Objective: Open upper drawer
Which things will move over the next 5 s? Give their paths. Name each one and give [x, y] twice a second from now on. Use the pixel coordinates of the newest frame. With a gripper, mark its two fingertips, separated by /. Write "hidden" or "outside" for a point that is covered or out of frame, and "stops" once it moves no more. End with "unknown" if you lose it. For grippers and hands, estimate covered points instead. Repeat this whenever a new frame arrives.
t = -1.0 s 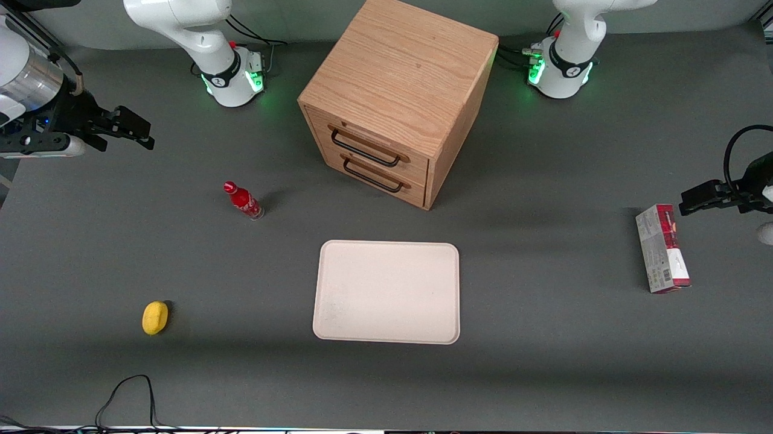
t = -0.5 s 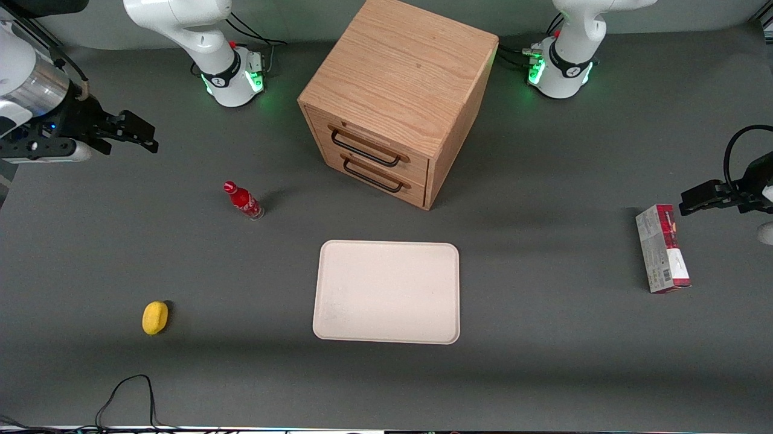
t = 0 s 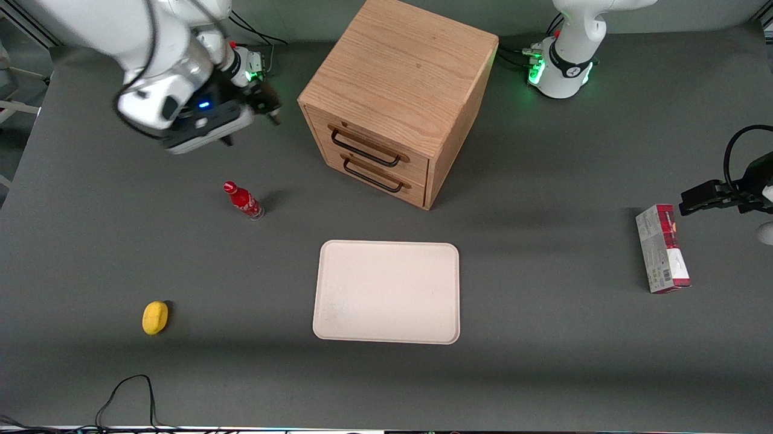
upper wooden drawer with black handle: [391, 102] [391, 102] [391, 102] [391, 102] [388, 107] [377, 127] [358, 162] [342, 192] stops
gripper: [233, 141]/[277, 122] [306, 134]/[333, 98] [345, 166]/[361, 131] [347, 177]/[362, 142] [349, 188]/[364, 154] [336, 219]/[350, 185] [299, 264]/[313, 227] [285, 280]/[303, 243] [223, 301]/[253, 260] [109, 227]/[151, 209] [92, 148]/[138, 144]

